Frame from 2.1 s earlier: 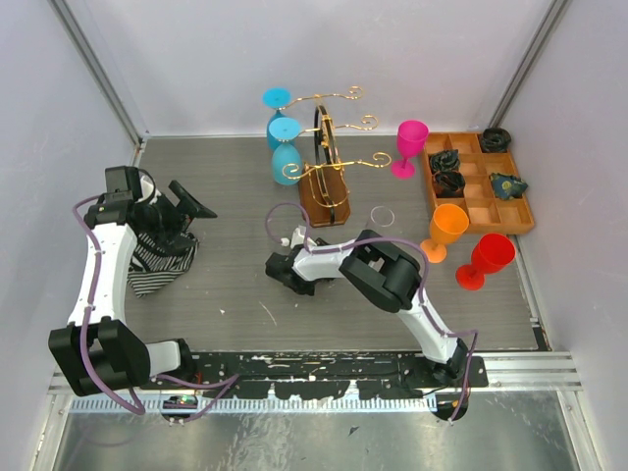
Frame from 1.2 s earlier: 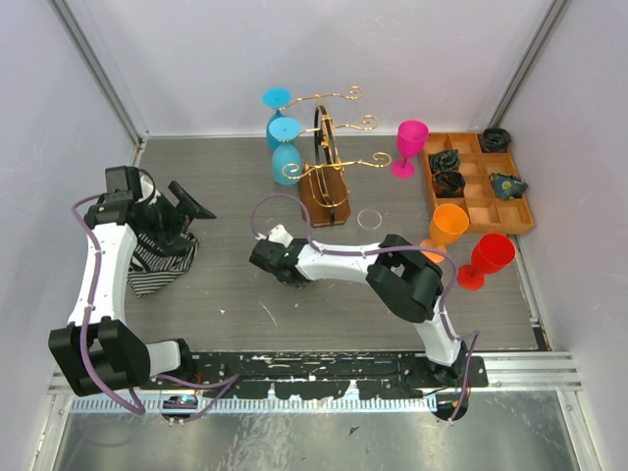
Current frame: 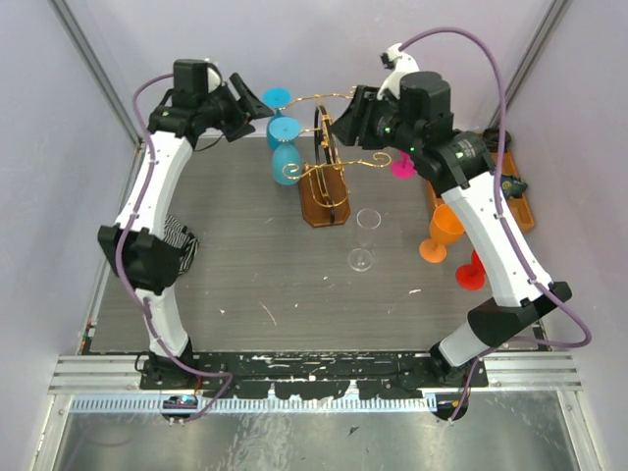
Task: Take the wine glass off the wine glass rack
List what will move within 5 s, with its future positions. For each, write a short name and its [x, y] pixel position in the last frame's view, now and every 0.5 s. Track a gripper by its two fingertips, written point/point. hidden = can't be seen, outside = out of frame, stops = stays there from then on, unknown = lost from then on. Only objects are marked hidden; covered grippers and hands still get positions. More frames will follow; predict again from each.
light blue wine glass: [286, 156] [286, 156] [287, 158] [285, 158] [278, 155] [267, 154] [269, 159] [284, 156] [261, 140] [182, 147] [161, 160]
robot's left gripper: [255, 128]/[272, 112] [267, 126]/[281, 115] [264, 126]/[283, 111] [258, 130]/[277, 114] [271, 133]/[282, 123] [275, 121]/[275, 121] [274, 128]/[274, 128] [289, 122]/[289, 122] [261, 106]/[261, 106] [181, 110]/[181, 110] [187, 173]/[187, 173]
robot's right gripper: [331, 128]/[350, 128] [357, 122]/[376, 123] [361, 123]/[380, 125] [363, 125]/[381, 126] [366, 123]/[385, 125] [367, 125]/[386, 127] [366, 127]/[385, 128] [367, 126]/[385, 128] [367, 126]/[386, 128] [349, 116]/[365, 118] [336, 109]/[351, 112]

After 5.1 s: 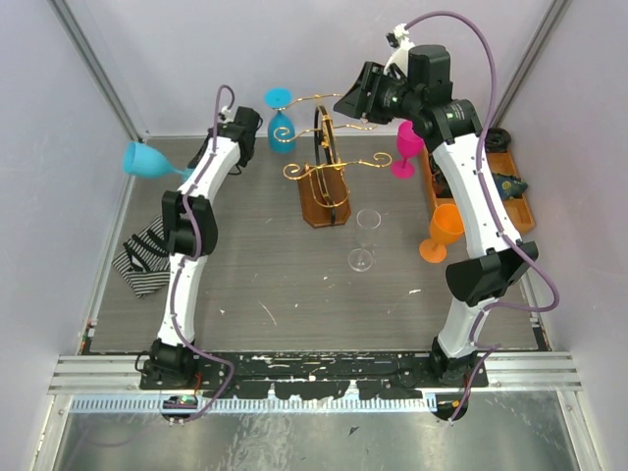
light blue wine glass: [155, 164] [161, 161] [166, 161] [162, 188] [163, 192] [169, 189] [175, 186] [181, 187] [186, 194] [189, 189] [192, 189]
robot's left gripper: [188, 166]/[188, 166] [187, 160]/[187, 160] [195, 177]/[195, 177] [188, 201]/[188, 201] [187, 205]/[187, 205] [190, 204]/[190, 204] [198, 200]/[200, 202] [201, 199]/[205, 203] [204, 196]/[212, 203] [204, 193]/[216, 202] [207, 191]/[226, 200]

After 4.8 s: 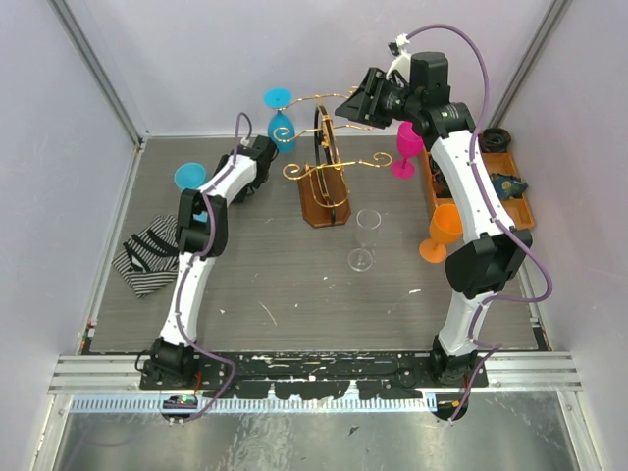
blue wine glass: [281, 124] [281, 124] [281, 124] [281, 124] [281, 124] [281, 124] [281, 124] [276, 119] [272, 114] [270, 115] [267, 119]
robot's left gripper: [206, 190]/[222, 199] [211, 192]/[234, 201] [220, 191]/[245, 191] [210, 146]/[235, 140] [224, 97]/[239, 85] [247, 98]/[258, 86] [262, 103]/[270, 94] [267, 106]/[272, 100] [270, 96]/[270, 96] [263, 100]/[263, 100] [263, 103]/[263, 103]
robot's right gripper: [337, 112]/[348, 116] [336, 109]/[347, 113] [339, 108]/[350, 112] [341, 105]/[352, 109] [341, 103]/[352, 107] [342, 97]/[353, 101] [341, 97]/[353, 101] [342, 97]/[353, 102] [342, 101]/[353, 105] stops

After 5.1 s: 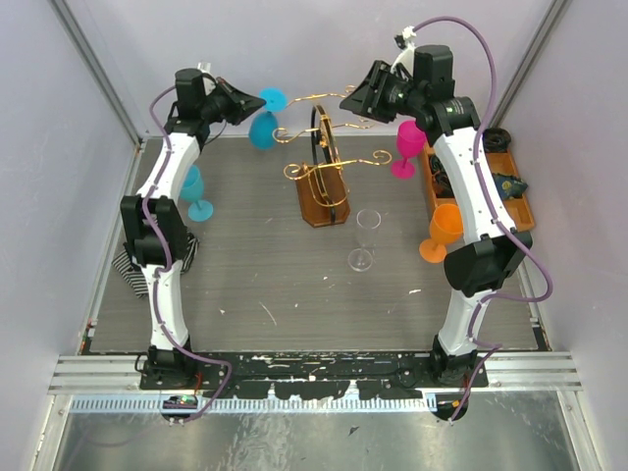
blue wine glass: [266, 121] [279, 114] [282, 107] [254, 113] [209, 126] [190, 166] [200, 209] [223, 222] [238, 240] [247, 248] [259, 257]
robot's left gripper: [264, 102]/[264, 102] [278, 92]/[278, 92] [283, 89]/[283, 89] [242, 76]/[242, 76] [227, 107]/[227, 107] [210, 161]/[210, 161] [250, 238]/[250, 238] [254, 249]/[254, 249] [266, 274]/[266, 274] [279, 276]/[279, 276] [280, 282]/[280, 282]
robot's right gripper: [342, 105]/[353, 109] [344, 105]/[355, 109] [345, 103]/[357, 107] [346, 103]/[357, 107] [347, 111]/[358, 116] [352, 113]/[363, 116] [357, 110]/[368, 114] [361, 115]/[374, 118] stops

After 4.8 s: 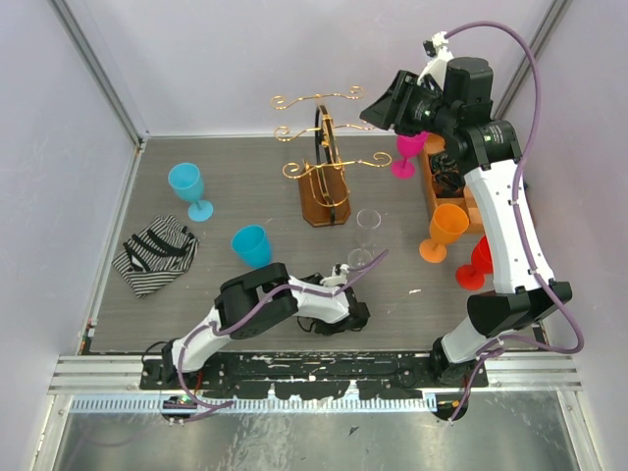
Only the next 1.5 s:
blue wine glass: [258, 254] [261, 262] [266, 265] [266, 265]
robot's left gripper: [281, 280]/[281, 280] [276, 280]/[281, 288] [286, 282]/[300, 301] [320, 300]/[345, 329]

